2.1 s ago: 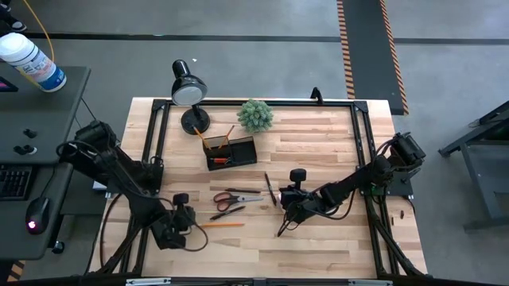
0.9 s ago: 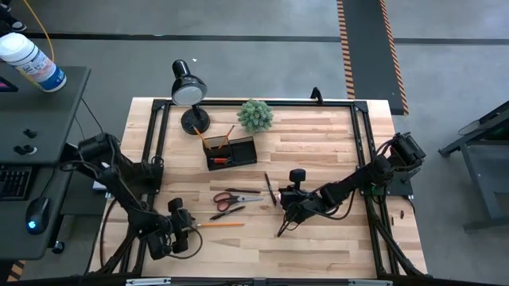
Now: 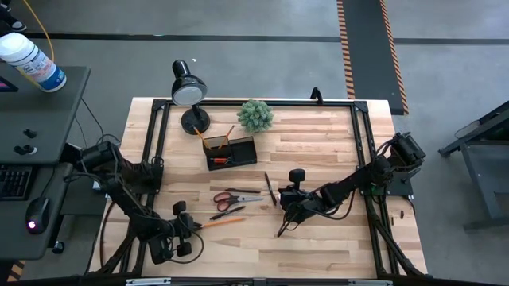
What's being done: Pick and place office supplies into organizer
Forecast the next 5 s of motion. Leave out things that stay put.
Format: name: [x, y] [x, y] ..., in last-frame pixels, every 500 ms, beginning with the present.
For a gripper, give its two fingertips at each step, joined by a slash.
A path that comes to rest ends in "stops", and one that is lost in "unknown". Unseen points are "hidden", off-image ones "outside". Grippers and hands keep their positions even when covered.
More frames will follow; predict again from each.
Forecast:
yellow pencil: [222, 223] [222, 220] [225, 214] [226, 206] [224, 200] [223, 200] [223, 199] [223, 199] [223, 200] [222, 200] [219, 185]
robot's left gripper: [201, 226]/[201, 227] [204, 224]/[204, 224] [207, 221]/[207, 221] [207, 211]/[207, 211] [204, 204]/[204, 204] [204, 203]/[204, 203] [204, 202]/[204, 202] [204, 202]/[204, 202] [204, 202]/[204, 203] [203, 200]/[204, 205] [201, 195]/[205, 204]
robot's right gripper: [278, 190]/[278, 190] [278, 189]/[278, 189] [278, 181]/[279, 181] [264, 187]/[265, 185] [250, 203]/[250, 192] [248, 202]/[245, 189] [242, 205]/[240, 195] [241, 202]/[241, 197] [241, 198]/[241, 197] [241, 198]/[241, 197] [237, 186]/[237, 185]

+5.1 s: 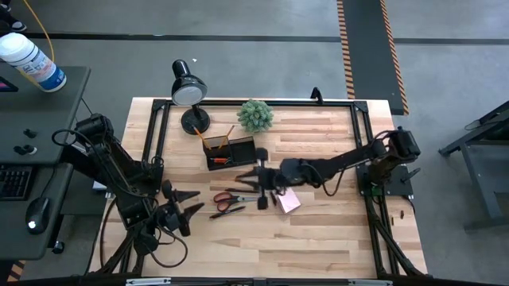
yellow pencil: [218, 181] [221, 151] [221, 143] [220, 146] stops
robot's right gripper: [234, 178]/[234, 177] [230, 131]/[230, 130] [220, 128]/[220, 127] [218, 130]/[221, 123] [240, 176]/[240, 168] [260, 181]/[262, 175] [273, 197]/[275, 193] [280, 205]/[285, 199] stops

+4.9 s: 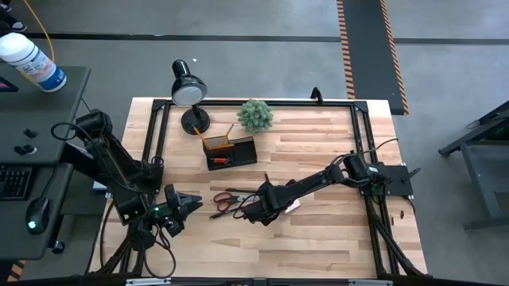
pink sticky note pad: [289, 200] [288, 201] [286, 196] [288, 193] [288, 193] [290, 193] [291, 192] [286, 192] [275, 190] [261, 170] [250, 154]
robot's right gripper: [279, 204]/[284, 198] [280, 206]/[285, 201] [282, 201]/[283, 201] [285, 199]/[285, 199] [282, 200]/[283, 199] [288, 198]/[292, 192] [288, 198]/[291, 193] [287, 196]/[287, 196] [277, 196]/[277, 196] [264, 177]/[264, 177] [255, 155]/[255, 155]

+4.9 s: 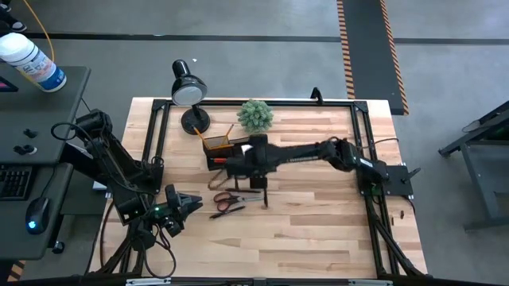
robot's right gripper: [258, 158]/[258, 158] [250, 153]/[250, 153] [248, 151]/[248, 151] [248, 150]/[248, 150] [248, 153]/[248, 153] [249, 157]/[249, 151] [248, 165]/[248, 159] [255, 175]/[256, 170] [267, 200]/[269, 194] [266, 206]/[271, 202] [261, 209]/[266, 206]

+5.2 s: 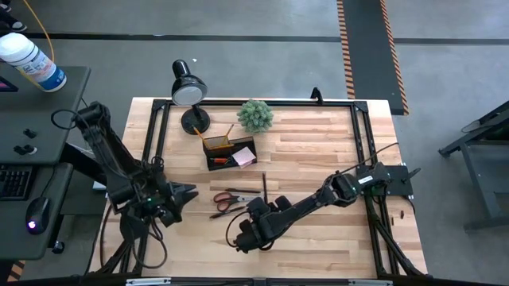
robot's left gripper: [196, 187]/[198, 192] [199, 175]/[201, 180] [209, 171]/[211, 178] [212, 182]/[212, 189] stops
robot's right gripper: [261, 209]/[266, 206] [268, 223]/[273, 220] [274, 241]/[275, 240] [269, 246]/[269, 246] [288, 213]/[288, 213] [316, 200]/[316, 200] [280, 207]/[280, 207] [249, 226]/[249, 226] [259, 218]/[259, 218] [263, 227]/[263, 227] [265, 230]/[265, 230]

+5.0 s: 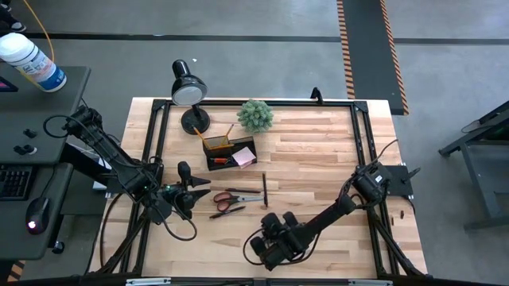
black pen: [265, 190] [265, 190] [265, 190] [265, 188] [265, 186] [266, 184] [265, 184] [263, 184] [256, 184] [249, 185] [243, 185]
robot's right gripper: [265, 230]/[265, 230] [265, 224]/[265, 224] [262, 212]/[269, 208] [264, 201]/[270, 198] [268, 199]/[274, 195] [266, 191]/[272, 188] [267, 189]/[270, 188] [268, 187]/[269, 187] [268, 186]/[269, 186] [262, 188]/[262, 188] [248, 191]/[248, 191]

